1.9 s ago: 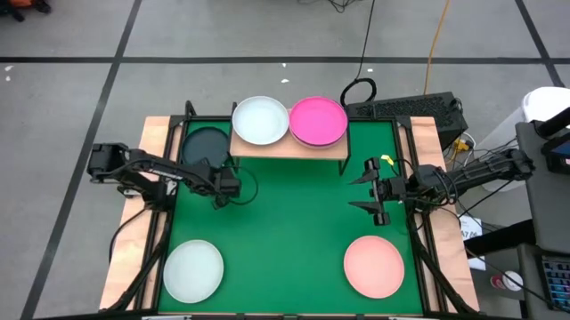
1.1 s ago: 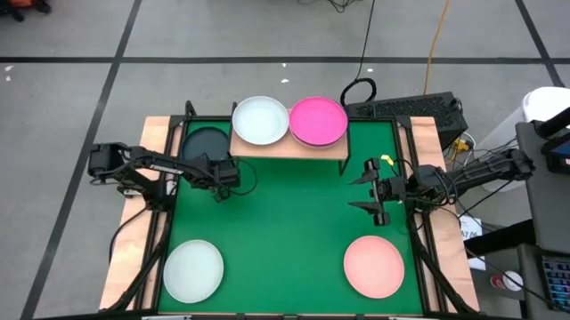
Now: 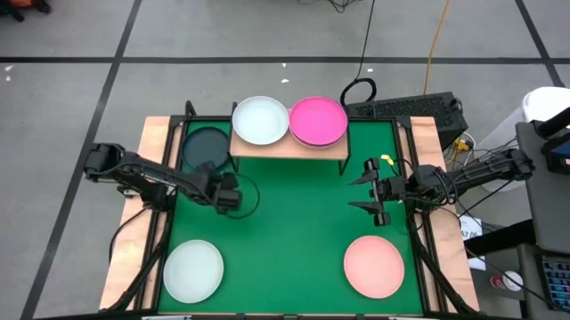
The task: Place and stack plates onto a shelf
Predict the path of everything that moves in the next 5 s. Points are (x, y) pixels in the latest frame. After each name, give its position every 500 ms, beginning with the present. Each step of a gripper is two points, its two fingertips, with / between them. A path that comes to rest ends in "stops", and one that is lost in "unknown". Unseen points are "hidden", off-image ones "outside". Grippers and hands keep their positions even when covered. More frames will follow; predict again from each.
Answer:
dark teal plate: (206, 148) (206, 148) (205, 148) (203, 147) (204, 145) (206, 143) (220, 136) (243, 124) (261, 116) stops
robot's left gripper: (222, 183)/(222, 183) (211, 171)/(215, 178) (209, 167)/(214, 176) (213, 172)/(214, 173) (216, 183)/(216, 184) (213, 185)/(213, 185) (239, 152)/(239, 152) (256, 133)/(256, 134) (252, 139)/(252, 141) (259, 139)/(258, 142) (256, 135)/(255, 138)

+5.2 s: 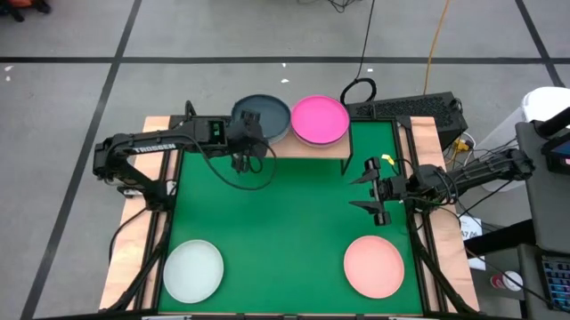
robot's left gripper: (260, 135)/(259, 139) (258, 130)/(256, 139) (256, 128)/(254, 138) (265, 121)/(264, 131) (263, 126)/(261, 136) (262, 112)/(262, 123) (250, 170)/(248, 182) (253, 202)/(252, 215) stops
robot's right gripper: (350, 201)/(347, 185) (350, 201)/(347, 185) (350, 201)/(347, 185) (350, 201)/(347, 184) (350, 201)/(347, 185) (349, 202)/(347, 185) (347, 207)/(343, 190) (340, 226)/(335, 212) (359, 246)/(357, 234) (366, 241)/(365, 230) (367, 243)/(368, 233)

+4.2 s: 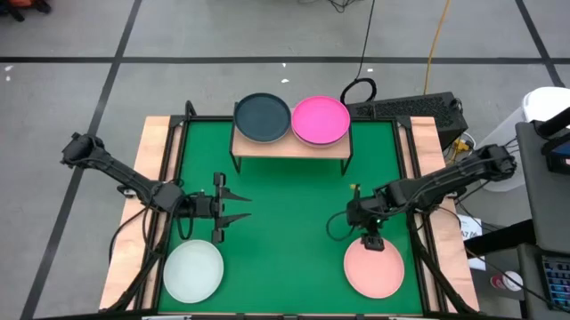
light pink plate: (374, 267) (372, 266) (369, 265) (358, 259) (315, 227) (281, 143) (266, 112) (263, 116) stops
robot's left gripper: (251, 201)/(251, 215) (251, 201)/(251, 215) (251, 201)/(250, 214) (252, 195)/(252, 208) (245, 176)/(249, 189) (230, 162)/(235, 174) (231, 163)/(236, 176) (232, 164)/(236, 176) (232, 164)/(237, 177) (243, 186)/(244, 198) (238, 246)/(235, 257)
robot's right gripper: (361, 244)/(360, 232) (368, 240)/(368, 229) (368, 242)/(368, 234) (366, 240)/(366, 239) (326, 203)/(326, 202) (305, 110)/(305, 110) (284, 98)/(284, 98) (284, 99)/(285, 98) (286, 93)/(290, 90) (319, 122)/(320, 114) (330, 153)/(331, 144)

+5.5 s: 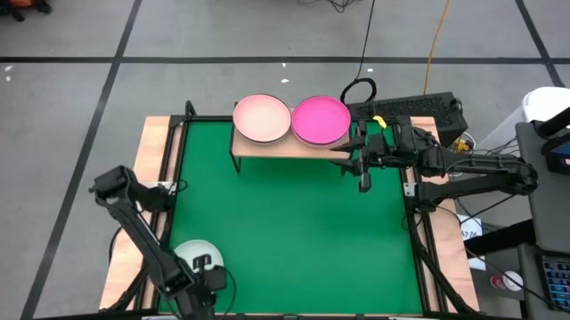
white plate: (193, 271) (193, 271) (193, 268) (215, 237) (236, 206) (254, 169) (258, 117) (260, 116) (263, 116) stops
robot's left gripper: (218, 286)/(218, 297) (210, 295)/(211, 300) (209, 290)/(211, 294) (210, 291)/(210, 292) (216, 258)/(216, 258) (243, 196)/(243, 196) (250, 143)/(249, 144) (252, 134)/(252, 135) (251, 126)/(249, 133) (250, 121)/(249, 128) (229, 148)/(229, 148)
robot's right gripper: (330, 158)/(330, 149) (328, 167)/(327, 158) (327, 169)/(326, 159) (327, 169)/(326, 160) (325, 174)/(324, 165) (325, 175)/(324, 166) (325, 175)/(324, 166) (325, 176)/(324, 167) (325, 176)/(324, 167) (329, 174)/(328, 165) (358, 166)/(358, 158)

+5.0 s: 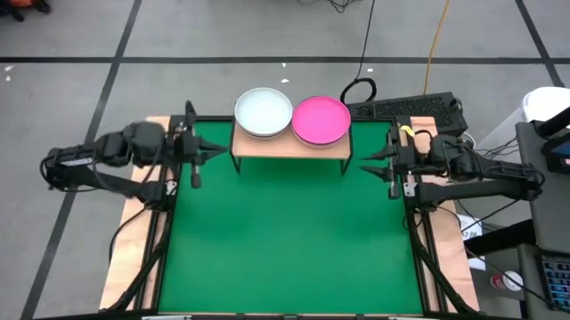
robot's left gripper: (229, 148)/(229, 148) (231, 172)/(231, 172) (215, 172)/(215, 172) stops
robot's right gripper: (358, 166)/(358, 158) (360, 173)/(360, 172) (374, 166)/(374, 166) (366, 171)/(366, 171) (361, 169)/(361, 169) stops

